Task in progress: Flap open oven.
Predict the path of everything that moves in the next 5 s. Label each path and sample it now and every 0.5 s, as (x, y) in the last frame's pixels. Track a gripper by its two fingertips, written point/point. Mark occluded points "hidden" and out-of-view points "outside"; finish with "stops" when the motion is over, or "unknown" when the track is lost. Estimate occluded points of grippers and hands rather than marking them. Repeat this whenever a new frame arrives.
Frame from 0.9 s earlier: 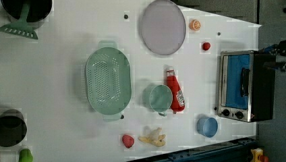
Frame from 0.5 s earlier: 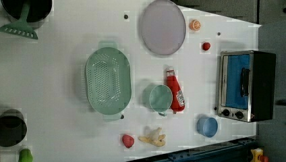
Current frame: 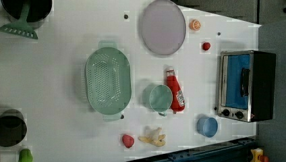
blue oven door with black handle: (238, 82) (238, 82) (238, 82) (238, 82) (238, 82) (238, 82) (238, 82) (237, 82) (229, 81) (220, 81) (214, 81)
robot gripper: outside outside (281, 101)/(281, 103) (279, 89)/(279, 92) (264, 85)/(264, 87) (247, 84)/(247, 86) (245, 82)/(245, 85) (245, 83)/(245, 85) (230, 82)/(230, 85) (215, 82)/(215, 84) (205, 81)/(205, 84)

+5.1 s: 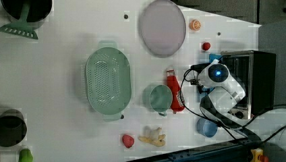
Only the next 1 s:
robot gripper: (204, 81)/(204, 83) (214, 67)/(214, 70) (249, 70)/(249, 72)

